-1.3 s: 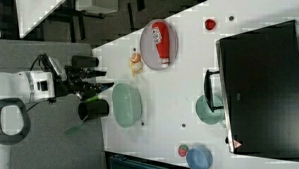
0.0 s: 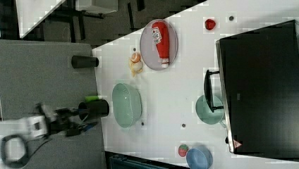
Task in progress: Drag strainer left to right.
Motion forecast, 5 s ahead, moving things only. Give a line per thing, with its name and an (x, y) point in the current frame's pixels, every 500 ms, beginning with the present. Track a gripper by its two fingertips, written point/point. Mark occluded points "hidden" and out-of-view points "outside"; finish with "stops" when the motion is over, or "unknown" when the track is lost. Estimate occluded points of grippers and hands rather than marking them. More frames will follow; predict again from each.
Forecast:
green oval strainer: (127, 105) (127, 105) (127, 105) (127, 105) (129, 105) (132, 105) (137, 105) (145, 104) (154, 101) (164, 97) (172, 96)
black robot gripper: (89, 111)/(98, 123) (104, 108)/(110, 121) (117, 105)/(121, 120) (128, 101)/(130, 119) (132, 98)/(134, 117) (135, 96)/(137, 115) (139, 94)/(142, 113) (149, 92)/(151, 113) (160, 88)/(162, 110) (170, 83)/(172, 106) (180, 82)/(182, 105)

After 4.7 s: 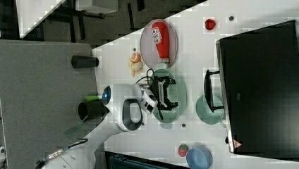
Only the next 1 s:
green oval strainer: (168, 96) (175, 97) (181, 97)
black robot gripper: (175, 82)/(178, 105) (183, 82)/(185, 105) (191, 83)/(193, 106)

